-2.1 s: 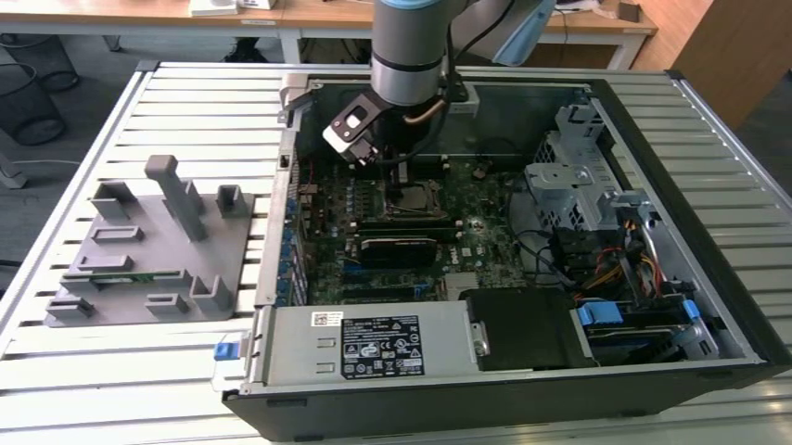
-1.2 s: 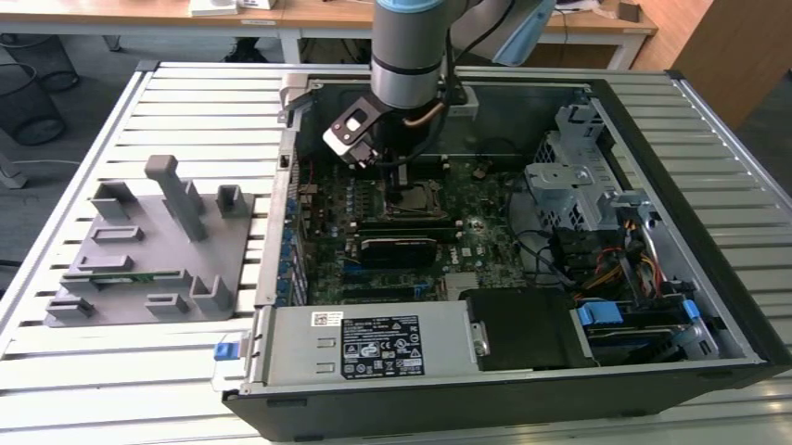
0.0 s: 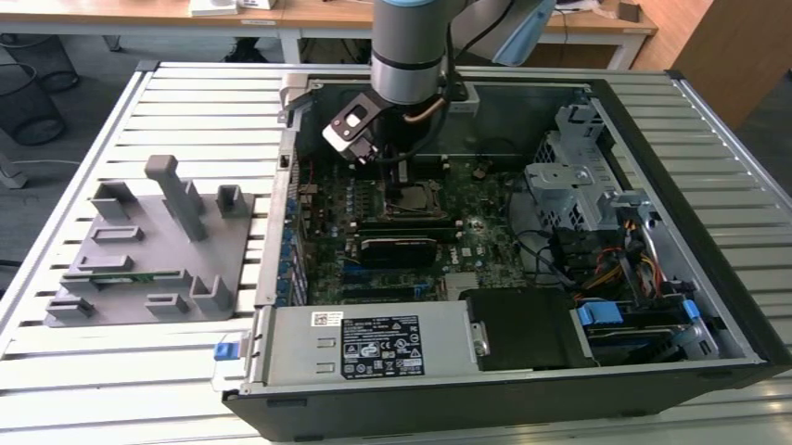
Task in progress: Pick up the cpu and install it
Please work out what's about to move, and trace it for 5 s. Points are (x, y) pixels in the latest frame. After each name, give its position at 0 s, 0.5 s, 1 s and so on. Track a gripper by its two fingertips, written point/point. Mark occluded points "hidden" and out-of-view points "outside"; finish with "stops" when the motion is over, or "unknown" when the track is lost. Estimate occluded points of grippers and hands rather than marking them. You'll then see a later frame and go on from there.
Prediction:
gripper: (392, 203)/(392, 202) (393, 202)/(393, 201) (397, 202)/(397, 201) (400, 202)/(400, 201) (404, 202)/(404, 201) (407, 202)/(407, 201) stops

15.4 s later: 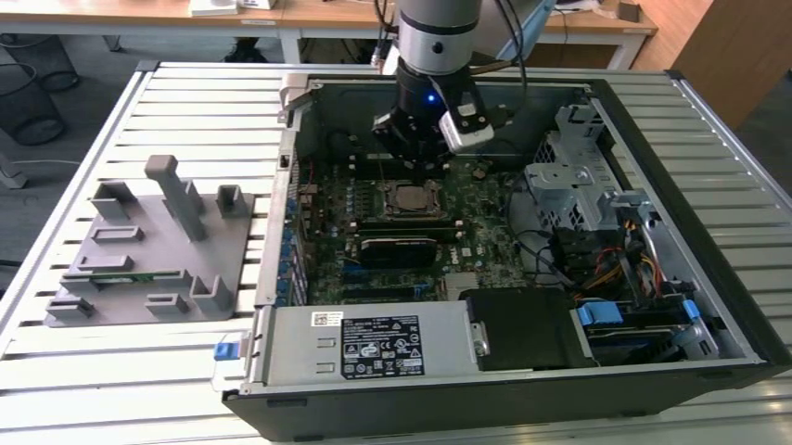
gripper: (417, 186)/(416, 186) (414, 182)/(413, 182) (410, 182)/(409, 182) (402, 182)/(401, 182) (392, 182)/(391, 182) (386, 182)/(384, 182) (380, 182)/(379, 182) (376, 181)/(374, 181) (375, 179)/(373, 179) (372, 176)/(371, 176) (371, 173)/(369, 173)

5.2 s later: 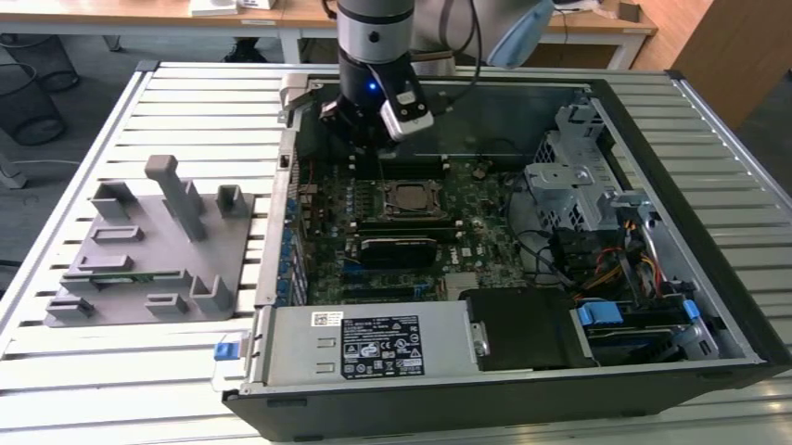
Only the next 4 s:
metal CPU socket lever: (380, 169) (380, 169) (380, 169) (380, 169) (391, 170) (401, 170) stops
gripper: (370, 172)/(369, 171) (369, 168)/(368, 168) (369, 164)/(367, 164) (370, 164)/(368, 164) (375, 164)/(374, 164) (381, 164)/(380, 164) stops

